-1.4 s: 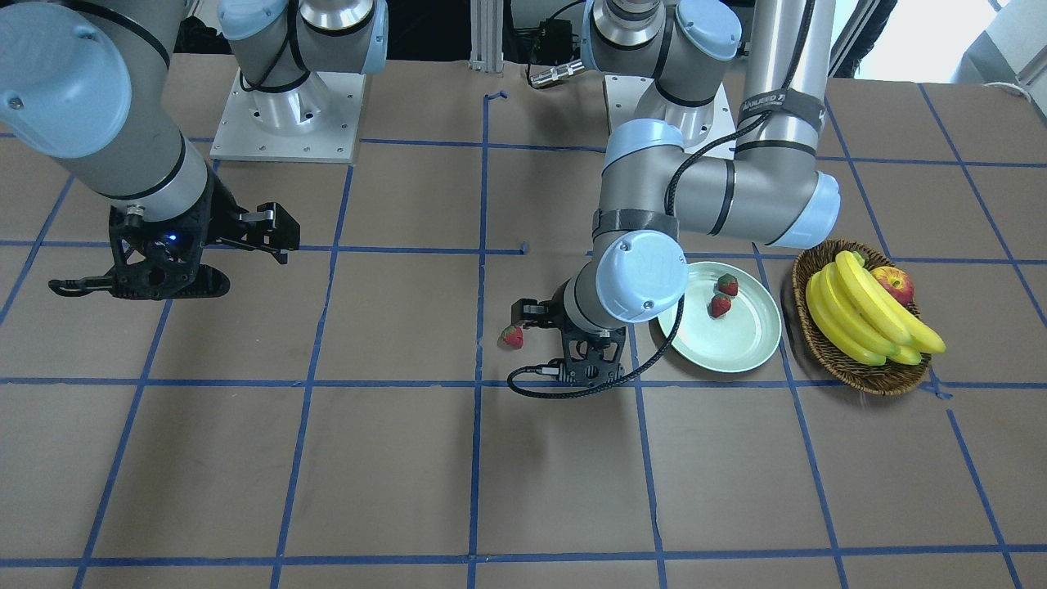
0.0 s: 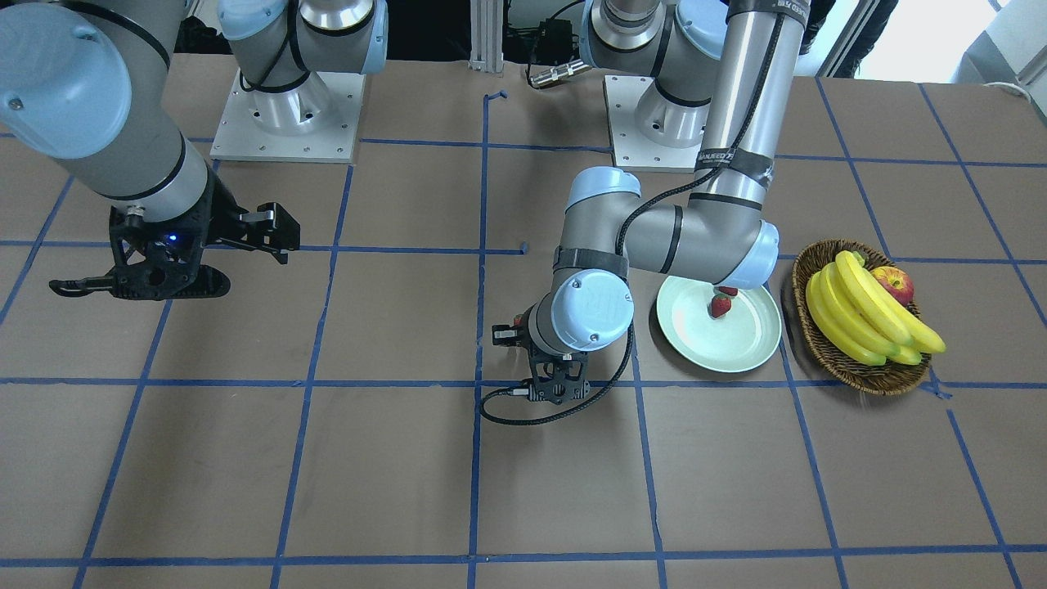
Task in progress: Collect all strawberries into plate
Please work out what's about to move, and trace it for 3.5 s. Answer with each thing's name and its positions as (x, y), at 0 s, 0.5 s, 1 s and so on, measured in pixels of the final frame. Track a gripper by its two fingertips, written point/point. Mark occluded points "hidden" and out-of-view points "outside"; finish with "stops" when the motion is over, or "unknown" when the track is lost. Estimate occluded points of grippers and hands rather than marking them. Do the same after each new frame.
robot's left gripper: (529, 339)/(520, 340) (571, 329)/(563, 328) (675, 326)/(669, 324) (719, 326)/(712, 324) (743, 344)/(695, 334) (787, 346)/(716, 340) (772, 275)/(698, 276) (728, 223)/(654, 221)

